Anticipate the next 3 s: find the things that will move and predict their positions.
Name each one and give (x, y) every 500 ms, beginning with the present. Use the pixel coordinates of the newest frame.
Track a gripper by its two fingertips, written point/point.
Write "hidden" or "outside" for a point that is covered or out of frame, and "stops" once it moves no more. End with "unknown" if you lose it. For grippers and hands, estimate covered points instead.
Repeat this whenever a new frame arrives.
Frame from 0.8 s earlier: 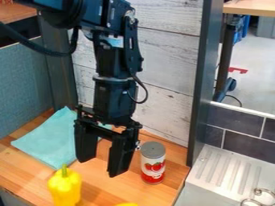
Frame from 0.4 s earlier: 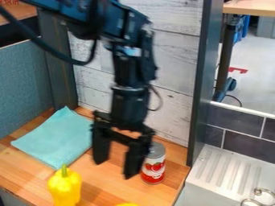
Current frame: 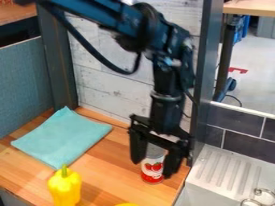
tomato can: (153, 163) (153, 163) (153, 163) (135, 157) (124, 153) (118, 151) (114, 149)
black robot gripper: (137, 161)/(169, 176) (160, 163)/(190, 177) (169, 167)/(198, 181) (149, 170)/(176, 182) (126, 168)/(153, 178) (108, 164)/(133, 173) (97, 161)/(122, 169)

